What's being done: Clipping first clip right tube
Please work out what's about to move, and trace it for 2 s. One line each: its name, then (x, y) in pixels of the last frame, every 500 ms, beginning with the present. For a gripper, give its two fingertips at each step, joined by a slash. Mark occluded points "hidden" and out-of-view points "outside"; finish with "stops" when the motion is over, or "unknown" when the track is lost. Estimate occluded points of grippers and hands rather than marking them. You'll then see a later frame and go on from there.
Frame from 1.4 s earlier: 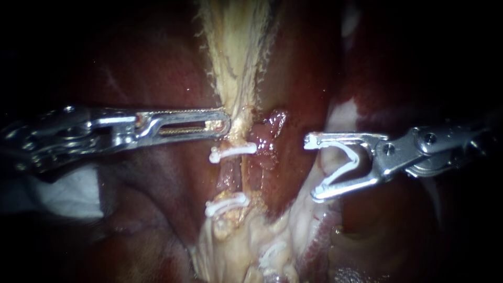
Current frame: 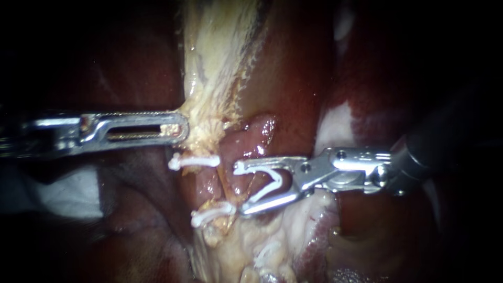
white V-shaped clip: (259, 186) (247, 185) (237, 191) (230, 199) (223, 207)
right gripper: (235, 167)/(240, 212) (224, 166)/(229, 208) (213, 173)/(221, 214) (205, 183)/(214, 223) (197, 194)/(207, 232)

